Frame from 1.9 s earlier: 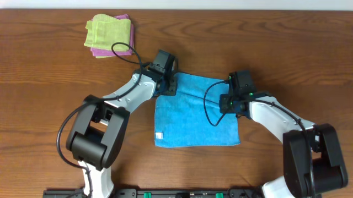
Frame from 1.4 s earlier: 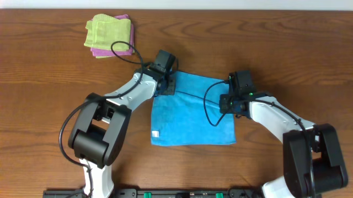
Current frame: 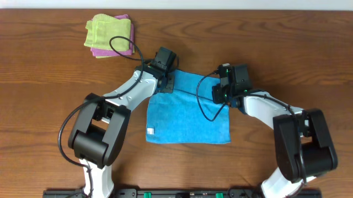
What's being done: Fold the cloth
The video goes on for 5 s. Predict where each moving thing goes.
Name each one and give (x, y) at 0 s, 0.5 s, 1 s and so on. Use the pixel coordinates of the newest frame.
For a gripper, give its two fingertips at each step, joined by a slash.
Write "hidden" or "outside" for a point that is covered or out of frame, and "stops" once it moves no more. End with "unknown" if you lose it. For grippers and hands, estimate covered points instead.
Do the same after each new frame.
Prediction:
robot's left gripper: (162, 84)/(163, 84) (153, 75)/(161, 76) (152, 76)/(163, 78) (155, 68)/(171, 71) (156, 74)/(173, 78) (167, 78)/(171, 78) (153, 51)/(159, 52) (154, 72)/(162, 72) (153, 88)/(156, 88) (147, 99)/(153, 101) (131, 110)/(144, 114)
robot's right gripper: (216, 90)/(216, 90) (217, 90)/(217, 90) (218, 89)/(218, 89) (218, 89)/(218, 89) (218, 90)/(218, 90) (218, 90)/(218, 90) (218, 90)/(218, 90) (219, 90)/(219, 90) (214, 105)/(236, 101) (204, 115)/(228, 116) (195, 140)/(216, 145)

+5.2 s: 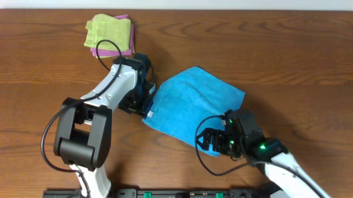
blue cloth: (195, 109) (195, 109) (195, 109) (195, 109) (195, 109) (195, 109) (196, 110) (198, 110) (199, 105) (197, 88) (194, 80)
robot's left gripper: (132, 113)/(145, 117) (138, 115)/(150, 120) (143, 113)/(155, 117) (151, 115)/(160, 119) (150, 115)/(160, 119) (150, 115)/(161, 119) (151, 115)/(160, 119) (155, 122)/(155, 122) (163, 105)/(163, 105) (162, 74)/(163, 74) (155, 74)/(156, 74)
robot's right gripper: (196, 140)/(217, 146) (204, 148)/(225, 156) (205, 148)/(226, 156) (209, 146)/(231, 155) (209, 146)/(228, 154) (210, 144)/(218, 150) (209, 147)/(209, 147) (211, 143)/(211, 143) (211, 134)/(211, 134) (226, 96)/(226, 96) (227, 86)/(227, 86)

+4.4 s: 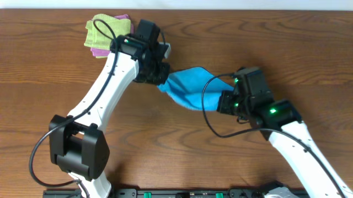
blue cloth: (198, 90) (193, 82) (199, 73) (197, 76) (202, 81) (217, 109) (242, 135) (234, 130) (221, 87) (216, 91) (223, 78)
robot's left gripper: (163, 80)/(164, 80) (156, 72)/(156, 72) (163, 62)/(164, 62) (158, 62)/(159, 62) (169, 72)/(170, 72) (155, 81)/(155, 81) (140, 105)/(141, 105) (161, 113)/(162, 113) (183, 105)/(183, 105) (190, 107)/(190, 107) (196, 100)/(209, 97)
robot's right gripper: (222, 101)/(222, 101) (227, 86)/(227, 86) (226, 66)/(226, 66) (228, 70)/(228, 70) (228, 80)/(228, 80) (240, 95)/(240, 95) (252, 127)/(252, 127) (243, 111)/(243, 111) (231, 69)/(231, 69) (222, 69)/(222, 69) (230, 61)/(230, 61)

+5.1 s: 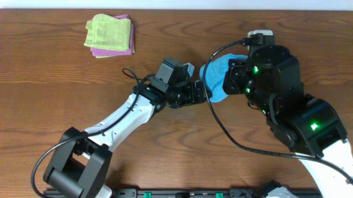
blue cloth: (223, 76) (226, 73) (225, 78) (224, 93) (223, 107) (222, 120) (221, 129) stops
robot's left gripper: (196, 98)/(212, 95) (192, 88)/(210, 81) (200, 71)/(216, 60) (190, 85)/(208, 72) (163, 85)/(182, 72) (159, 83)/(177, 71) (172, 102)/(188, 93) (187, 132)/(209, 132) (188, 144)/(212, 146) (191, 136)/(215, 136) (193, 141)/(216, 138)
robot's right gripper: (230, 61)/(230, 61) (235, 51)/(235, 51) (238, 40)/(238, 40) (238, 67)/(238, 67) (210, 110)/(210, 110) (199, 104)/(233, 104) (217, 114)/(252, 115) (257, 108)/(283, 124) (261, 103)/(286, 116) (261, 99)/(286, 112) (262, 99)/(287, 111)

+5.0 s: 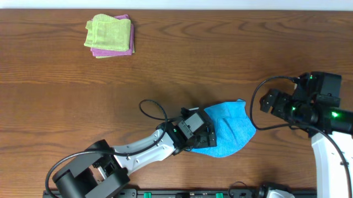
blue cloth: (222, 130) (226, 125) (225, 122) (224, 120) (223, 119) (222, 120) stops
robot's left gripper: (193, 141)/(216, 139) (196, 125)/(218, 119) (191, 117)/(211, 109) (192, 111)/(207, 104) (187, 113)/(205, 103) stops
robot's right gripper: (262, 99)/(288, 111) (263, 97)/(289, 109) (257, 103)/(281, 114) (239, 108)/(257, 118) (240, 116)/(251, 135) (245, 103)/(246, 121) (244, 110)/(246, 128) (248, 108)/(253, 128) (239, 103)/(242, 123) (234, 103)/(236, 124) (236, 104)/(240, 125)

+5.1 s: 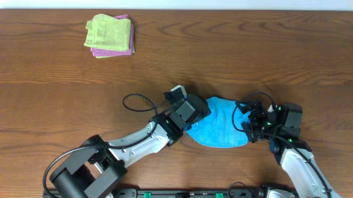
blue cloth: (221, 122) (221, 122) (222, 121) (222, 121) (222, 121) (221, 121) (219, 119) (213, 115) stops
robot's left gripper: (186, 113)/(206, 102) (187, 113)/(205, 103) (195, 107)/(209, 99) (192, 102)/(206, 94) (194, 108)/(208, 100) (204, 113)/(215, 107) (202, 103)/(202, 103) (191, 95)/(192, 94) stops
robot's right gripper: (237, 102)/(242, 123) (242, 103)/(242, 104) (242, 102)/(242, 103) (239, 105)/(240, 106) (239, 105)/(240, 106) (239, 105)/(240, 106) (239, 106)/(239, 106) (231, 110)/(235, 118) (237, 114)/(241, 123) (245, 104)/(250, 113) (246, 103)/(246, 103)

